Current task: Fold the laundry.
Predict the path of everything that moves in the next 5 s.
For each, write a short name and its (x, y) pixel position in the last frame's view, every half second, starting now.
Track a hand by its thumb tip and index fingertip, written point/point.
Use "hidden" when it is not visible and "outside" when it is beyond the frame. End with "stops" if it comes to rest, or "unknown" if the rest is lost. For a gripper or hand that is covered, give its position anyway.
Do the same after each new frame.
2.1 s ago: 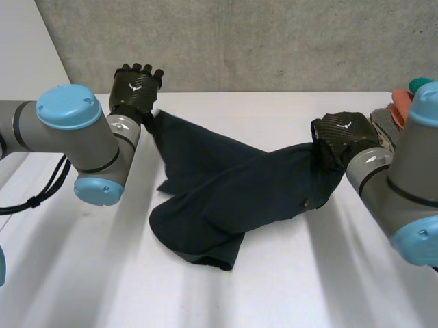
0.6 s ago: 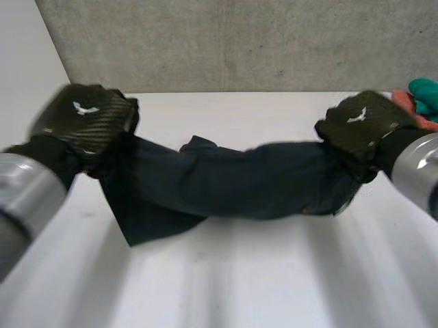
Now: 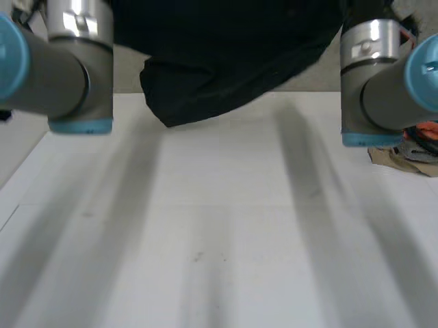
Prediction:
dark shorts: (222, 48) (231, 164) (250, 243) (252, 189) (260, 184) (266, 180) (266, 179) (265, 176) (264, 174) (262, 176) (261, 177)
left robot hand: outside (164, 198)/(171, 179) (168, 320)/(166, 290) (186, 147)/(192, 126) (180, 153)/(191, 111) (179, 159)/(191, 106) (182, 179)/(191, 136) (178, 203)/(189, 176) (169, 196)/(181, 163) (162, 190)/(176, 146) (159, 187)/(173, 135)
right robot hand: outside (300, 191)/(293, 175) (344, 263)/(339, 243) (324, 167)/(318, 150) (337, 165)/(324, 142) (346, 159)/(330, 126) (345, 153)/(332, 120) (332, 164)/(321, 133) (333, 184)/(321, 144) (315, 186)/(304, 150) (277, 177)/(266, 147)

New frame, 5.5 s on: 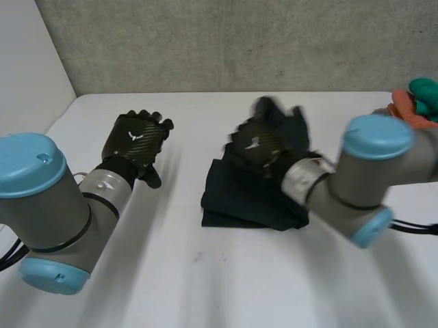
dark shorts: (259, 178) (253, 181) (246, 184) (245, 186) (244, 187) (244, 187) (244, 187) (243, 185) (242, 176) (273, 153) (354, 121)
left robot hand: (156, 184)/(170, 124) (194, 169)/(208, 122) (231, 154)/(246, 120) (215, 161)/(230, 117) (205, 169)/(222, 116) (215, 187)/(253, 124) (219, 191)/(260, 126) (220, 193)/(260, 128) (220, 192)/(260, 127) (220, 190)/(261, 124) (222, 188)/(265, 120)
right robot hand: (240, 167)/(229, 143) (260, 170)/(250, 131) (281, 173)/(272, 118) (285, 173)/(272, 117) (283, 178)/(268, 125) (259, 201)/(251, 165) (255, 205)/(247, 174) (255, 201)/(246, 172) (255, 182)/(244, 154) (257, 167)/(244, 142) outside

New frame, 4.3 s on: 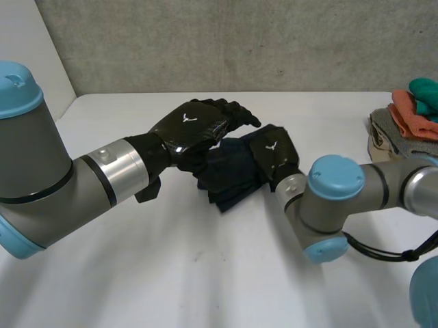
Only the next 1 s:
dark shorts: (241, 165) (322, 134) (403, 102)
left robot hand: (219, 191)/(259, 125) (221, 189)/(264, 121) (224, 187)/(268, 118)

